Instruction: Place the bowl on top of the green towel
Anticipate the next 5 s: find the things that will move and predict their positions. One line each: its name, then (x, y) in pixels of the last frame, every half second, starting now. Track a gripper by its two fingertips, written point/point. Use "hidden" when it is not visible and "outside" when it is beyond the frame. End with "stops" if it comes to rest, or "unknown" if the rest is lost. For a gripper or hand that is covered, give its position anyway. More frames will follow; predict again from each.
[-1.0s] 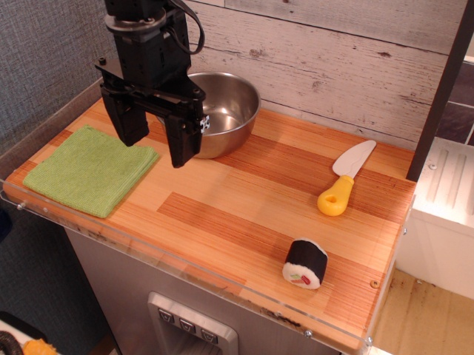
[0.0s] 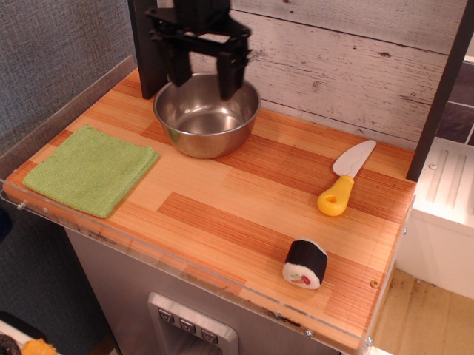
steel bowl: (207, 115) (207, 115) (207, 115) (204, 113) (199, 110) (202, 95) (136, 76) (69, 127) (52, 143) (60, 142) (75, 147)
black robot gripper: (180, 83)/(228, 96) (216, 108)/(262, 123) (217, 125)/(260, 141) (226, 131)/(252, 144) (233, 135)/(242, 139) (242, 103)/(250, 107) (180, 76)/(189, 80) (113, 132)/(123, 135) (92, 148)/(101, 152) (100, 149)/(110, 153) (118, 156)/(128, 160)

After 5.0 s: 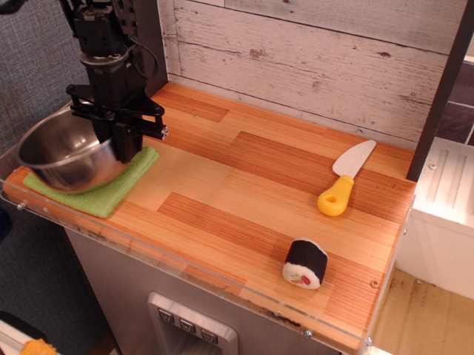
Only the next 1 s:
black robot gripper: (118, 156)/(128, 160) (107, 151)/(147, 162) (130, 119)/(184, 138)

